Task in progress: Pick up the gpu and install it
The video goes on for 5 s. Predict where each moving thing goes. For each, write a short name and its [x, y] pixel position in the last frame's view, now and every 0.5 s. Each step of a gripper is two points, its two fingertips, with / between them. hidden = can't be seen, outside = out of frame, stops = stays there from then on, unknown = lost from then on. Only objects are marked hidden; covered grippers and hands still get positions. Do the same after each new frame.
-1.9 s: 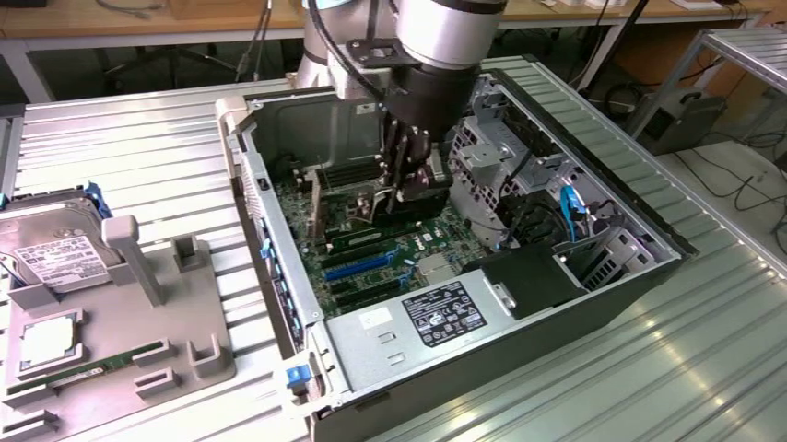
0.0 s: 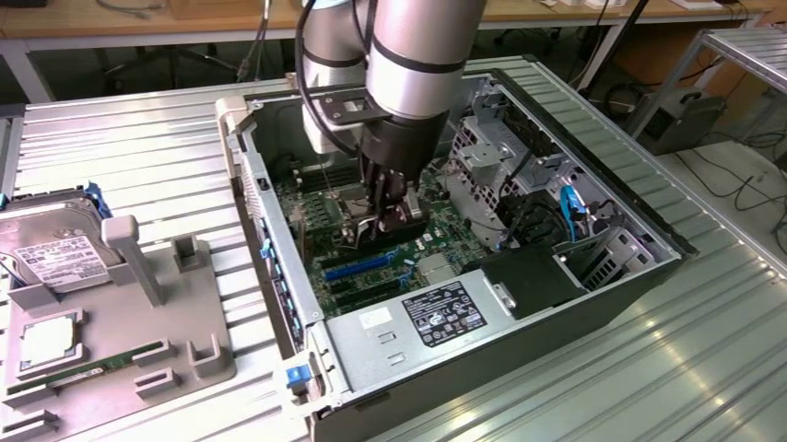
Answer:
black graphics card: [373, 235] [371, 238] [370, 241] [369, 244] [367, 247] stops
black two-finger gripper: [382, 228]/[380, 220] [381, 232]/[378, 223] [379, 235]/[377, 227] [378, 239]/[375, 230] [376, 242]/[373, 234] [374, 244]/[372, 235] stops

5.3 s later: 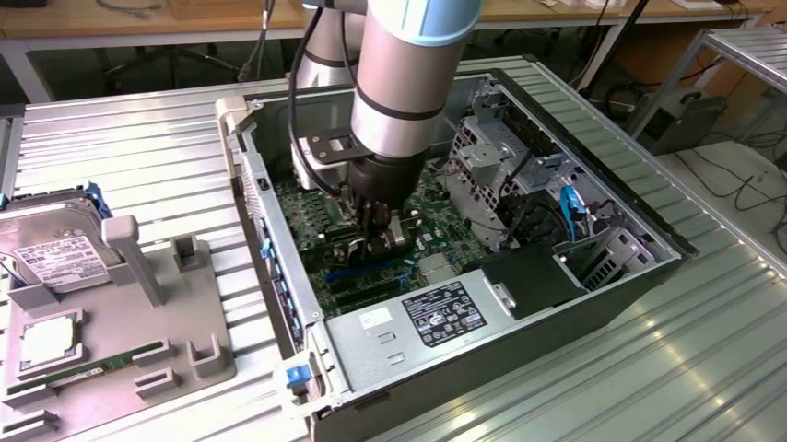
black two-finger gripper: [371, 248]/[369, 239] [371, 249]/[369, 241] [371, 250]/[368, 242] [370, 252]/[368, 243] [371, 249]/[368, 239] [372, 246]/[368, 235] [373, 243]/[368, 231] [375, 245]/[365, 222] stops

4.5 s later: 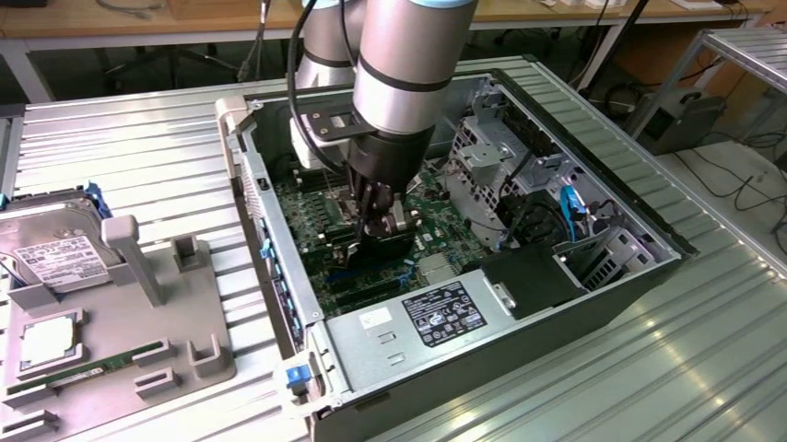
black two-finger gripper: [375, 244]/[364, 220] [373, 243]/[363, 219] [371, 241]/[361, 219] [369, 239]/[360, 219] [367, 238]/[359, 219] [367, 238]/[359, 221] [366, 238]/[360, 223] [365, 237]/[360, 225] [364, 236]/[360, 226] [362, 233]/[358, 222] [361, 230]/[356, 218]

